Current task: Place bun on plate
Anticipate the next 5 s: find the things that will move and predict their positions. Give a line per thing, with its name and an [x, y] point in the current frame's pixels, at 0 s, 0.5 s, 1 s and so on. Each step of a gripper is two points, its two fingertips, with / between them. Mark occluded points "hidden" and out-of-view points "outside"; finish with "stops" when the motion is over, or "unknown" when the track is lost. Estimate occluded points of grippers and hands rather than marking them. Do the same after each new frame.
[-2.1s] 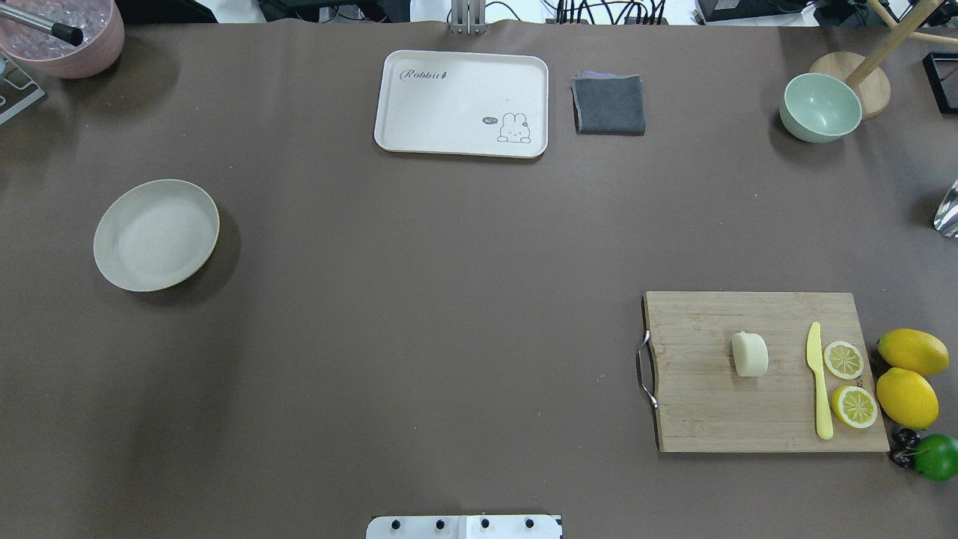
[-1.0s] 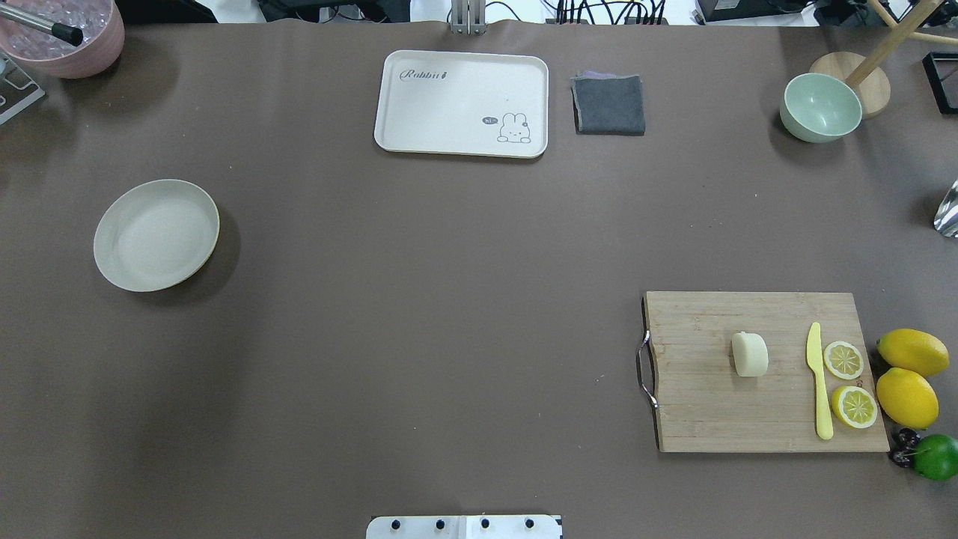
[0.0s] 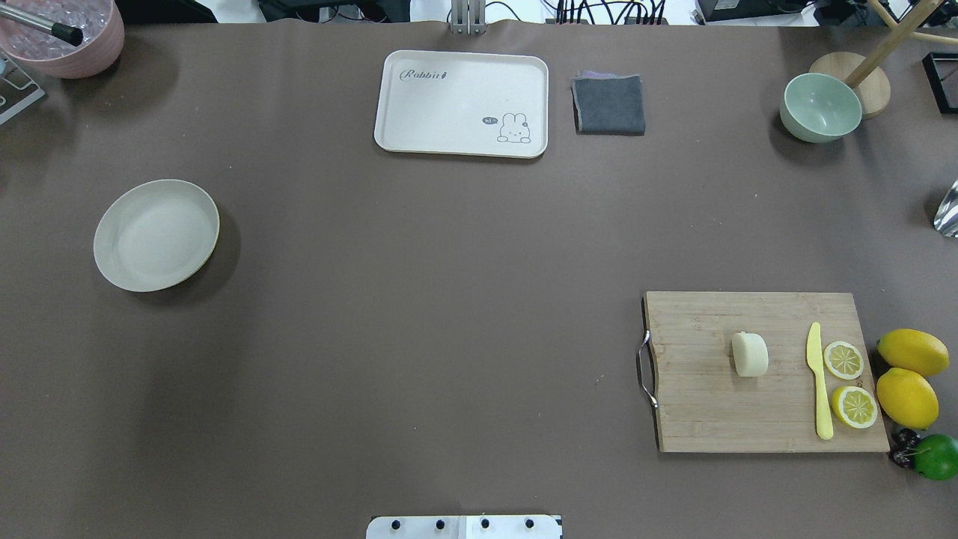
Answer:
round cream plate: [156, 235] [156, 235] [156, 235] [156, 235] [156, 235] [156, 235] [163, 234] [210, 211] [294, 207] [412, 244] [460, 268]
robot's left gripper: outside outside outside [15, 206]/[63, 210] [61, 223]/[105, 227] [82, 236]/[118, 240] [108, 238]/[116, 239] [144, 210]/[147, 210] [249, 215]/[251, 214] [353, 256]/[355, 256] [401, 279]/[404, 279]
robot's right gripper: outside outside outside [902, 232]/outside [872, 239]/[928, 236] stops

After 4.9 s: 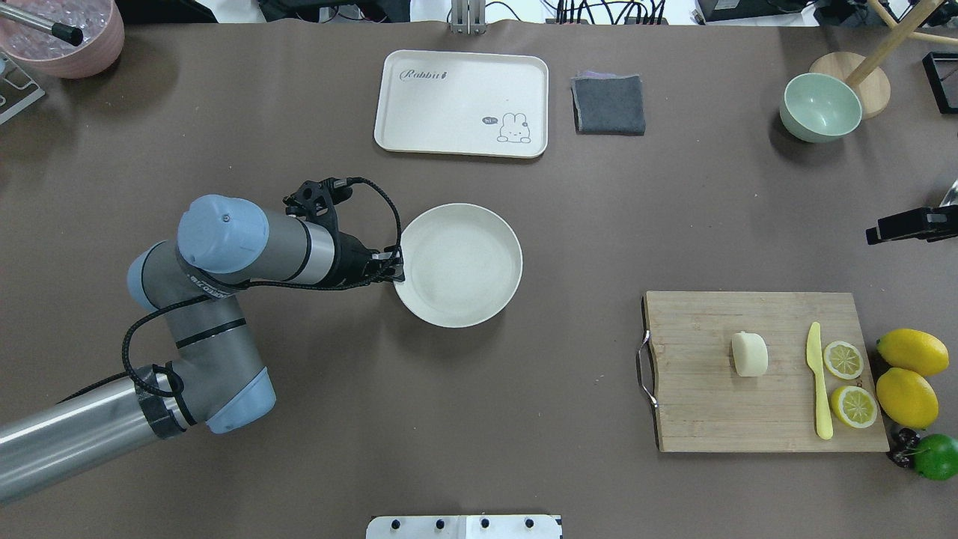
white steamed bun: [750, 353] [750, 353] [750, 353] [750, 353] [750, 353] [750, 353] [737, 347] [631, 315] [527, 284] hidden [439, 275]
robot's left gripper: [397, 276]/[399, 275] [398, 289]/[418, 284] [340, 247]/[389, 232] [176, 152]/[232, 144] [12, 115]/[72, 119] outside/[48, 117] outside/[47, 117] outside/[48, 119] outside/[45, 124] stops
robot's right gripper: [872, 237]/[927, 234] [870, 238]/[925, 235] [824, 248]/[880, 250] [752, 285]/[809, 290] [725, 329]/[782, 331] [722, 361]/[770, 360] [731, 356]/[746, 356] [657, 326]/[665, 327] [506, 284]/[516, 286] [450, 275]/[479, 281] [433, 271]/[489, 282]

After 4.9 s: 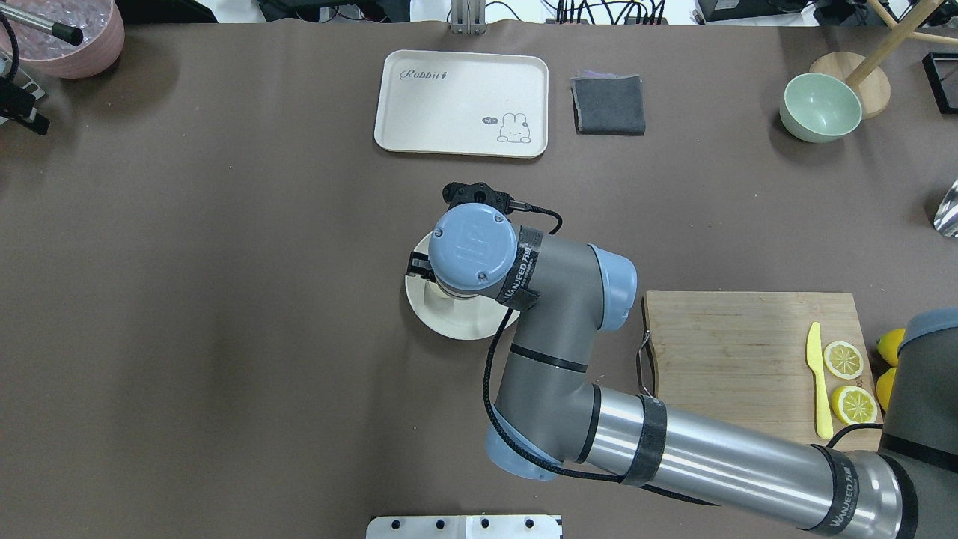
robot's left gripper: outside/[42, 127] outside outside outside stops
robot's right gripper: [434, 273]/[489, 284] [441, 252]/[497, 264] [488, 215]/[545, 225] [643, 156]/[703, 162] [838, 126]/[903, 124] outside outside outside outside stops

